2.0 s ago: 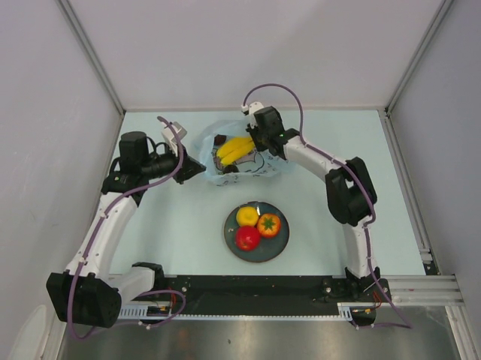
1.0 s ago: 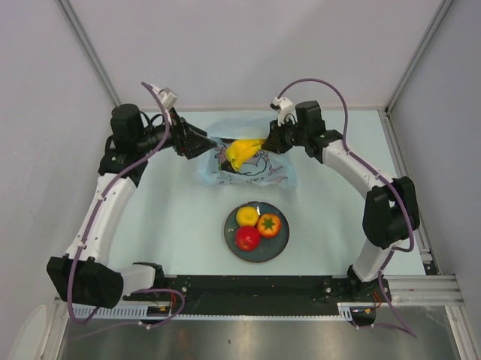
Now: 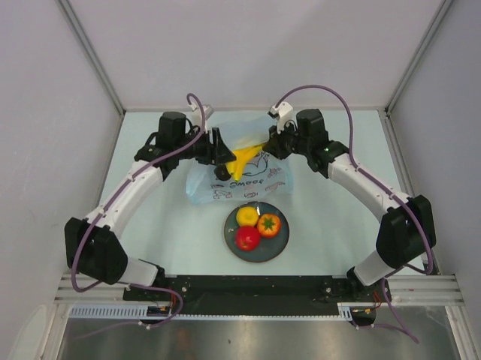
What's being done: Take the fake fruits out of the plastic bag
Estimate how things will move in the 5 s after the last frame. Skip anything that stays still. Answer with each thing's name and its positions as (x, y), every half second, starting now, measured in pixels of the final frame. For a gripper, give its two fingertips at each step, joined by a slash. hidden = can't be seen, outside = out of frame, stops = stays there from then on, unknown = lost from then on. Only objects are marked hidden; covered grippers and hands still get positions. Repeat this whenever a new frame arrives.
yellow banana bunch: (242, 160) (240, 167) (237, 168) (230, 177) (225, 181) (230, 165) (236, 177) (239, 189) (245, 197) (252, 195) (247, 197)
light blue plastic bag: (240, 161) (239, 163) (238, 163) (240, 162) (245, 163) (248, 160) (244, 161) (241, 152) stops
robot's left gripper: (225, 156)/(236, 158) (231, 162)/(232, 162) (229, 167)/(234, 167) (223, 180)/(226, 181) (216, 182)/(221, 186) (218, 162)/(224, 166) (222, 170)/(228, 173) (217, 177)/(222, 183) (236, 191)/(239, 198) (245, 186)/(248, 191) (234, 190)/(239, 194)
robot's right gripper: (264, 147)/(265, 146) (262, 151)/(263, 150) (259, 152)/(260, 151) (249, 164)/(263, 151) (249, 173)/(262, 162) (254, 165)/(267, 151) (269, 179)/(276, 161) (266, 164)/(277, 155) (253, 141)/(266, 129) (250, 151)/(263, 138) (247, 153)/(260, 139)

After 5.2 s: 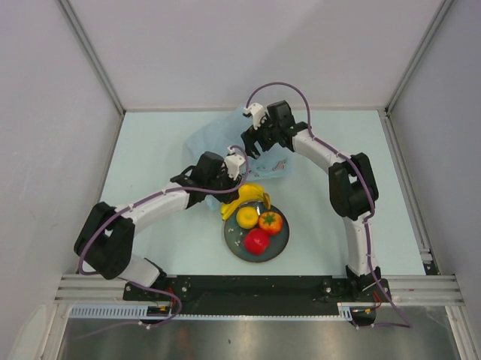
yellow banana bunch: (245, 197) (245, 195) (250, 201) (250, 204) (246, 209) (249, 212) stops
round yellow fruit: (247, 218) (247, 218) (250, 220) (252, 221) (253, 221) (255, 222) stops
orange persimmon: (271, 223) (271, 223) (274, 226) (276, 229) (275, 229) (277, 231) stops
robot's left gripper: (233, 192)/(238, 196) (232, 192)/(237, 195) (236, 197)/(242, 201) (236, 201)/(242, 205) (230, 204)/(239, 210) (214, 172)/(234, 184) (194, 183)/(217, 191) (203, 190)/(203, 190) (201, 201)/(201, 201) (205, 185)/(205, 185) (209, 185)/(209, 185)
robot's right gripper: (247, 153)/(260, 139) (247, 155)/(260, 140) (248, 155)/(261, 140) (249, 152)/(262, 136) (250, 153)/(263, 137) (249, 144)/(264, 128) (255, 174)/(265, 155) (263, 174)/(264, 170) (271, 154)/(280, 144) (230, 178)/(232, 174) (226, 167)/(230, 161)

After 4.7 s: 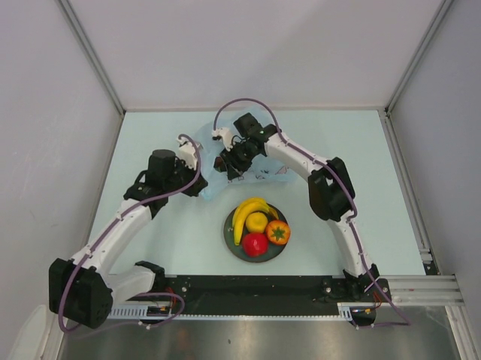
robot's left gripper: (206, 183)/(206, 183) (210, 187)/(210, 187) (211, 184)/(211, 184) (212, 185)/(212, 185) (209, 185)/(209, 185) (209, 183)/(209, 183) (211, 177)/(211, 177) (212, 184)/(212, 184) (213, 182)/(213, 182) (214, 161)/(214, 161) (213, 167)/(213, 167)
robot's right gripper: (230, 178)/(233, 174) (228, 166)/(233, 160) (221, 178)/(233, 165) (219, 174)/(232, 161) (246, 161)/(258, 151) (231, 164)/(231, 164) (218, 175)/(220, 173) (213, 165)/(224, 155) (220, 171)/(234, 159) (220, 170)/(223, 168) (199, 170)/(211, 162)

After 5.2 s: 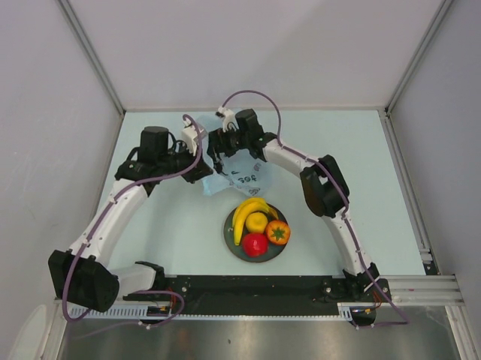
light blue plastic bag: (236, 156) (231, 155) (230, 154) (230, 153) (241, 148) (270, 147) (268, 154) (266, 153) (261, 153) (258, 153) (257, 151)
robot's left gripper: (212, 171)/(212, 171) (209, 183)/(209, 183) (207, 184)/(207, 184) (206, 184)/(206, 184) (212, 171)/(212, 171) (230, 181)/(230, 181) (238, 179)/(238, 179) (244, 173)/(244, 173) (240, 179)/(240, 179) (237, 176)/(237, 176) (226, 170)/(226, 170)
robot's right gripper: (203, 158)/(216, 151) (221, 153)/(236, 139) (252, 176)/(260, 163) (269, 173)/(271, 169) (285, 129)/(285, 129) (322, 142)/(331, 138) (265, 164)/(268, 160) (246, 167)/(250, 165) (235, 148)/(248, 147) (250, 147)/(265, 144) (276, 182)/(279, 166)

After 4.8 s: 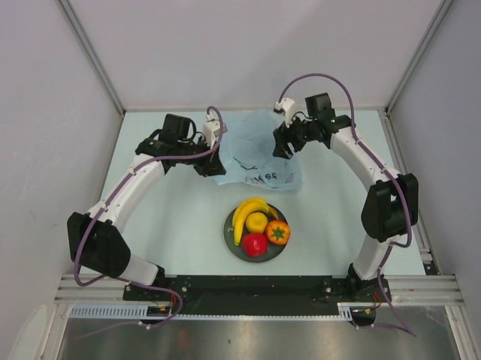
light blue plastic bag: (258, 151) (255, 151) (253, 139) (255, 112) (270, 120) (276, 146) (268, 147) (266, 148) (264, 148) (262, 147) (261, 144)
dark purple mangosteen: hidden hidden hidden (261, 133) hidden hidden hidden hidden (258, 148) (260, 148) (264, 148)
dark red round fruit: hidden hidden hidden (247, 143) hidden hidden hidden hidden (247, 158) stops
robot's left gripper: (226, 172)/(226, 172) (227, 170)/(227, 170) (225, 169)/(225, 169) (220, 76)/(220, 76) (243, 153)/(243, 153) (252, 161)/(252, 161) (256, 157)/(256, 157) (248, 167)/(248, 167) (219, 190)/(219, 190) (221, 185)/(221, 185) (227, 178)/(227, 178)
robot's right gripper: (273, 155)/(283, 143) (282, 193)/(284, 179) (277, 156)/(277, 156) (304, 36)/(304, 36) (324, 102)/(326, 101) (298, 116)/(318, 101) (285, 152)/(285, 152) (274, 147)/(274, 147) (247, 144)/(259, 135) (252, 148)/(267, 138) (255, 142)/(265, 134)

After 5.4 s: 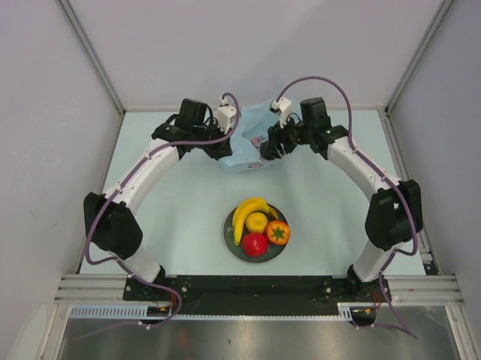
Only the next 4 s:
light blue plastic bag: (255, 137) (267, 135) (269, 137) (269, 139) (257, 151) (249, 160) (248, 156) (246, 154) (241, 153)
dark purple mangosteen: (268, 151) (268, 200) (263, 213) stops
dark red round fruit: hidden (250, 142) (249, 144) (249, 145) hidden hidden hidden (238, 151) (228, 153)
robot's left gripper: (232, 154)/(232, 154) (233, 153)/(233, 153) (230, 158)/(230, 158) (230, 159)/(230, 159) (224, 167)/(224, 167) (202, 176)/(202, 176) (204, 173)/(204, 173) (211, 177)/(211, 177) (212, 184)/(212, 184)
robot's right gripper: (263, 151)/(272, 142) (265, 205)/(267, 190) (260, 220)/(260, 205) (258, 198)/(264, 175) (258, 151)/(269, 141) (231, 166)/(241, 151) (238, 159)/(250, 144) (234, 150)/(249, 134) (221, 152)/(236, 137)

